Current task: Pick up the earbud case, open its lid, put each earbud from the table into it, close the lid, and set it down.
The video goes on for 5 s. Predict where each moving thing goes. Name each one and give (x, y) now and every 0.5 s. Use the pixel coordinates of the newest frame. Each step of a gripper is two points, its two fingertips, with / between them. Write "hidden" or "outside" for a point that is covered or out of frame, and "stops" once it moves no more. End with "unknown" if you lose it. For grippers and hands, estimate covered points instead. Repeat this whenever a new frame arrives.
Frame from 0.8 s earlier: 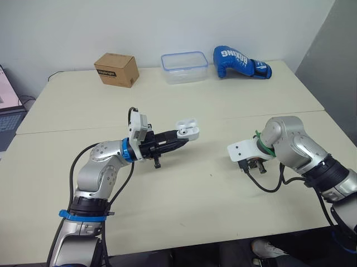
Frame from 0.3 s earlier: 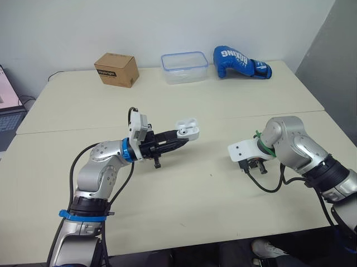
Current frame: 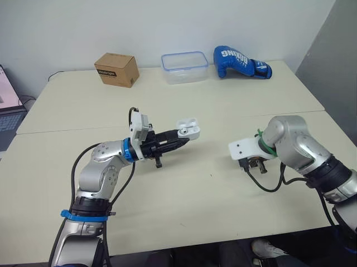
white earbud case: (189, 129) (187, 127) (190, 127) (191, 126) (192, 125) (192, 123) (192, 122) (190, 124) (189, 127) (188, 129) (186, 130)
white earbud: hidden (216, 129) (205, 119) (201, 119) (197, 119) (197, 120) (196, 121) (195, 123) (194, 126) (194, 127) hidden
white earbud: (184, 131) (182, 128) (186, 128) (187, 127) (187, 126) (188, 123) (187, 122) (184, 125) (184, 127) (183, 129) hidden
left gripper: (190, 139)/(186, 131) (189, 136)/(185, 128) (191, 136)/(188, 129) (192, 135)/(189, 127) (193, 134)/(189, 126) (193, 132)/(190, 124) (192, 132)/(189, 123) (190, 133)/(187, 125) (189, 136)/(186, 128) (188, 137)/(185, 129) (186, 137)/(183, 130)
right gripper: (246, 159)/(248, 157) (214, 132)/(217, 126) (200, 121)/(205, 117) (197, 121)/(202, 117) (194, 121)/(199, 116) (187, 126)/(198, 115) (190, 120)/(202, 108) (207, 95)/(209, 92) (197, 110)/(199, 107) (194, 118)/(195, 115) (202, 116)/(203, 113)

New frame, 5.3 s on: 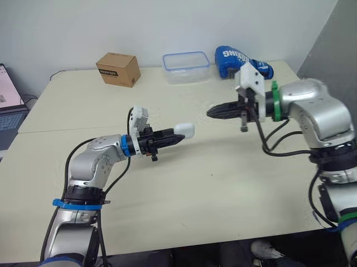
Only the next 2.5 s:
white earbud case: (185, 131) (187, 146) (187, 152) (188, 151) (191, 150) (192, 150)
left gripper: (185, 136)/(182, 130) (188, 150)/(185, 146) (190, 155)/(187, 152) (180, 160)/(174, 156) (155, 173)/(143, 169) (139, 181)/(124, 177)
right gripper: (206, 115)/(208, 112) (215, 135)/(216, 134) (218, 145)/(219, 143) (220, 158)/(221, 156) (220, 181)/(221, 179) (220, 196)/(221, 194)

